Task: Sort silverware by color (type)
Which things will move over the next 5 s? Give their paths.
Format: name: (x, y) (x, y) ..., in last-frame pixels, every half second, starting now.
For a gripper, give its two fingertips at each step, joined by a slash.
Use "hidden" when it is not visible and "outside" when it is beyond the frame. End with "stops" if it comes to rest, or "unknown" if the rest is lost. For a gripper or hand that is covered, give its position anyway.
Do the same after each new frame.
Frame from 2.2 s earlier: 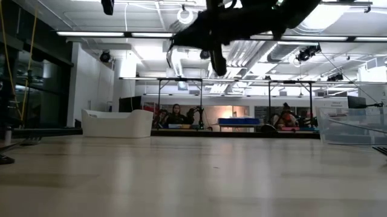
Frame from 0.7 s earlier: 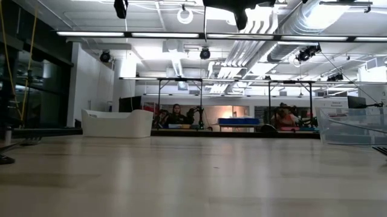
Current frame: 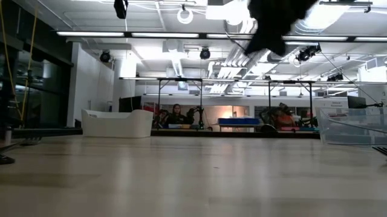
silver fork: (241, 44) (340, 74) (355, 102) (360, 115) (361, 121) (363, 126) stops
robot's right gripper: (244, 53)/(244, 53) (348, 77)/(348, 77) outside outside outside outside outside (258, 59)/(263, 73) outside outside outside

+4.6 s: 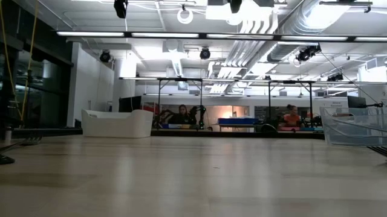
robot's left gripper: outside outside outside outside outside outside outside (125, 49)/(130, 37) (39, 106)/(52, 105) (24, 125)/(41, 127) (17, 139)/(37, 140)

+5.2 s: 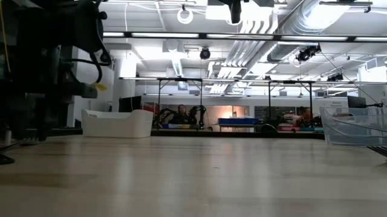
dark metal fork: (19, 143) (36, 143) (52, 143) (55, 143) (54, 143) (53, 142) (68, 128) hidden hidden hidden (167, 3)
robot's left gripper: (18, 140)/(39, 141) (26, 144)/(47, 144) (62, 141)/(78, 140) (52, 138)/(70, 137) (49, 146)/(64, 146) (61, 144)/(61, 144) (88, 133)/(88, 133) (157, 20)/(157, 20) outside outside outside

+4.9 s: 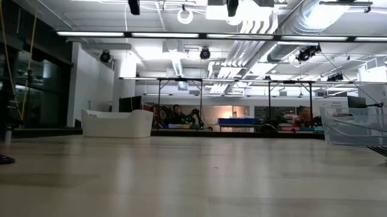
dark metal fork: (164, 2) (179, 5) (184, 6) (184, 7) (184, 8) (184, 5) (213, 3) (230, 2) (235, 2) stops

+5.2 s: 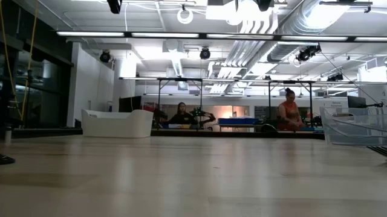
dark metal fork: (236, 2) (252, 20) (354, 62) (371, 75) (374, 85) (369, 95) (368, 106) (358, 128) (356, 134) stops
robot's right gripper: outside (240, 8)/(240, 8) (346, 68)/(346, 68) outside outside outside outside outside outside outside/(256, 14) outside

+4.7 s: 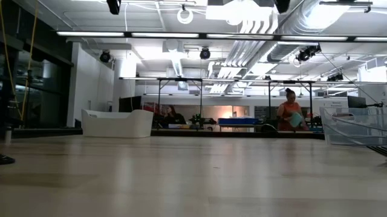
robot's left gripper: outside outside outside outside outside outside outside outside outside outside (111, 56)/(99, 45)

